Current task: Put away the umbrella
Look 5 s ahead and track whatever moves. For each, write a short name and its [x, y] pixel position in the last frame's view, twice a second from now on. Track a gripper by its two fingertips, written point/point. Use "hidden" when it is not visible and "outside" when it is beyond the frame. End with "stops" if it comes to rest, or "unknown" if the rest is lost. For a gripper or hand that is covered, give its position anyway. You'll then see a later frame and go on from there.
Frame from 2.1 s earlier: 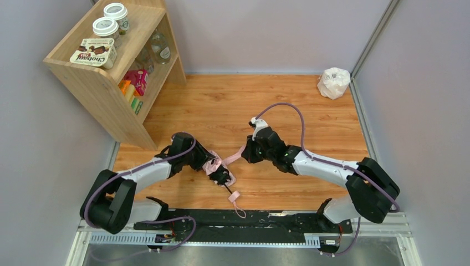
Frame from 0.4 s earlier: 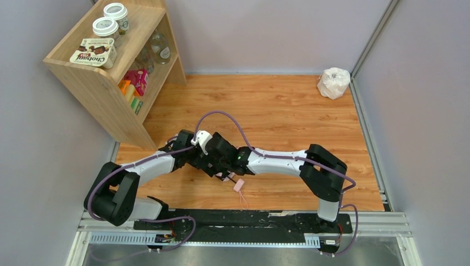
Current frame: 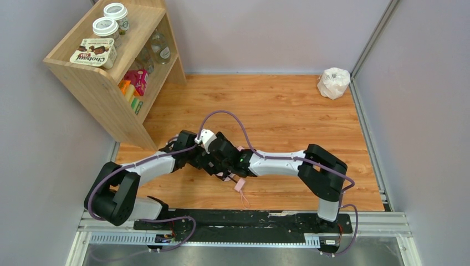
pink and black folding umbrella: [220, 168] [223, 169] [224, 169] [224, 168] [223, 165] [223, 163] [224, 165] [225, 166] [226, 166] [225, 158] [226, 145]
robot's left gripper: [208, 162]/[212, 155] [211, 162]/[215, 155] [212, 162]/[215, 155] [212, 159]/[215, 153] [202, 162]/[208, 151] [203, 160]/[209, 148] [208, 162]/[216, 149] [216, 155]/[218, 151] [213, 160]/[215, 154] [212, 151]/[213, 146] [213, 131]/[212, 124]
robot's right gripper: [207, 163]/[221, 148] [212, 165]/[226, 151] [212, 167]/[223, 156] [215, 164]/[218, 161] [216, 162]/[219, 159] [216, 162]/[220, 159] [217, 162]/[220, 159] [219, 162]/[222, 158] [221, 164]/[232, 154] [234, 158]/[249, 147] [277, 130]/[288, 140]

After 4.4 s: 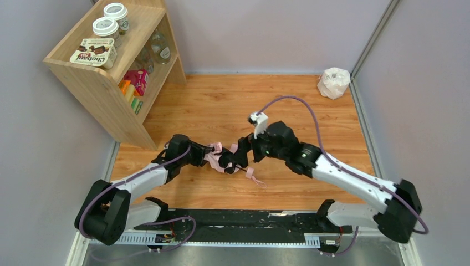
pink and black folding umbrella: [225, 160] [225, 146] [226, 132] [226, 129] [224, 144] [223, 154] [223, 157] stops
robot's left gripper: [211, 154]/[213, 148] [213, 132]/[212, 126] [212, 126]/[211, 120] [212, 124]/[210, 118] [209, 137]/[209, 130] [208, 148]/[209, 141] [209, 151]/[211, 144] [210, 152]/[211, 145] [210, 153]/[212, 146] [208, 156]/[213, 143] [206, 152]/[213, 140]
robot's right gripper: [231, 158]/[246, 147] [275, 131]/[288, 139] [241, 146]/[247, 165] [228, 149]/[232, 168] [255, 138]/[270, 143] [230, 144]/[241, 131] [222, 153]/[232, 142] [213, 163]/[222, 152] [213, 162]/[217, 158] [213, 163]/[216, 160] [212, 158]/[215, 156]

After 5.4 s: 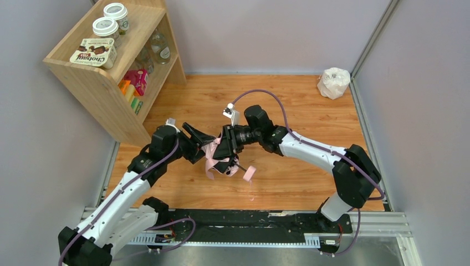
pink and black folding umbrella: [222, 158] [219, 153] [216, 158] [215, 159] [216, 158] [220, 156] [222, 157] [217, 150] [216, 136] [219, 124] [220, 121]
robot's left gripper: [209, 150]/[215, 138] [214, 135]/[215, 133] [208, 143]/[211, 138] [208, 146]/[210, 140] [203, 149]/[207, 139] [212, 143]/[216, 134] [218, 134]/[220, 132] [203, 133]/[204, 129] [201, 118]/[201, 115] [203, 108]/[202, 105] [203, 106]/[202, 103]
robot's right gripper: [212, 156]/[214, 156] [210, 150]/[212, 150] [204, 158]/[211, 156] [210, 161]/[212, 160] [210, 157]/[212, 156] [213, 157]/[215, 157] [215, 160]/[216, 160] [214, 153]/[223, 150] [254, 124]/[263, 136] [226, 151]/[231, 169] [213, 153]/[216, 171]

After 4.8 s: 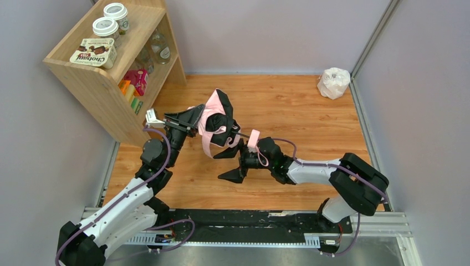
pink and black folding umbrella: [220, 121] [220, 121] [220, 121] [221, 127] [222, 157] [223, 173] [223, 179] [223, 181] [221, 175] [220, 150] [220, 144]
robot's left gripper: [204, 107]/[202, 103] [203, 105]/[201, 102] [204, 106]/[201, 102] [205, 108]/[202, 105] [209, 146]/[210, 141] [210, 166]/[213, 161] [211, 169]/[215, 163] [211, 173]/[215, 168] [210, 169]/[214, 165] [208, 134]/[209, 131] [211, 121]/[210, 118]
robot's right gripper: [214, 156]/[218, 174] [212, 152]/[213, 169] [210, 154]/[211, 166] [208, 154]/[208, 154] [226, 129]/[226, 129] [224, 146]/[224, 146] [220, 157]/[220, 157] [215, 159]/[215, 159] [232, 147]/[237, 148] [233, 151]/[240, 166] [210, 163]/[213, 180]

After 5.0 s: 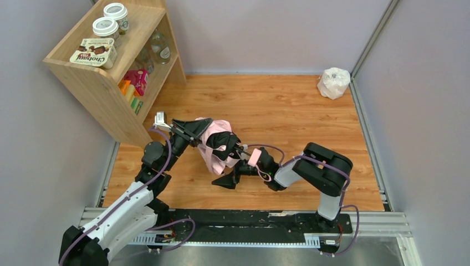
pink and black folding umbrella: [220, 144] [220, 143] [220, 142] [219, 141] [219, 140] [220, 141] [221, 143] [225, 146] [227, 161] [226, 175] [226, 185]
robot's left gripper: [211, 121]/[210, 118] [210, 119]/[209, 117] [210, 117]/[209, 114] [208, 118]/[206, 115] [207, 118]/[205, 116] [208, 120]/[206, 117] [209, 120]/[207, 117] [212, 123]/[209, 120] [215, 153]/[214, 147] [215, 166]/[217, 160] [215, 177]/[218, 170]
robot's right gripper: [209, 164]/[212, 180] [222, 160]/[223, 178] [217, 165]/[218, 181] [207, 154]/[205, 170] [207, 153]/[206, 171] [210, 151]/[210, 169] [202, 155]/[203, 169] [209, 157]/[209, 157] [227, 136]/[227, 136] [221, 151]/[221, 151] [219, 169]/[219, 169]

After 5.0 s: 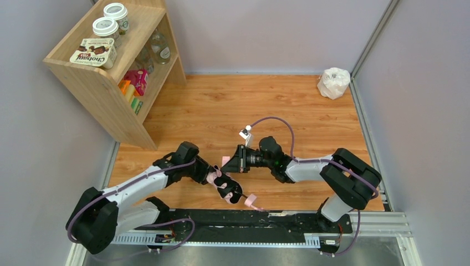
pink and black folding umbrella: [226, 186] [226, 190] [228, 191] [233, 191] [238, 189] [234, 188] [226, 182] [221, 181] [220, 181] [221, 181] [214, 180]
robot's left gripper: [215, 177]/[218, 171] [214, 181]/[218, 175] [216, 182]/[221, 177] [223, 180]/[228, 175] [228, 176]/[232, 171] [224, 173]/[228, 168] [217, 173]/[222, 170] [211, 173]/[217, 169] [211, 173]/[217, 170] [212, 174]/[218, 170] [204, 172]/[210, 169]
robot's right gripper: [220, 169]/[220, 169] [216, 176]/[216, 176] [212, 181]/[212, 181] [216, 183]/[216, 183] [222, 177]/[222, 177] [222, 176]/[222, 176] [214, 176]/[214, 176] [210, 176]/[210, 176] [203, 181]/[204, 180] [208, 189]/[211, 186] [217, 189]/[227, 176]

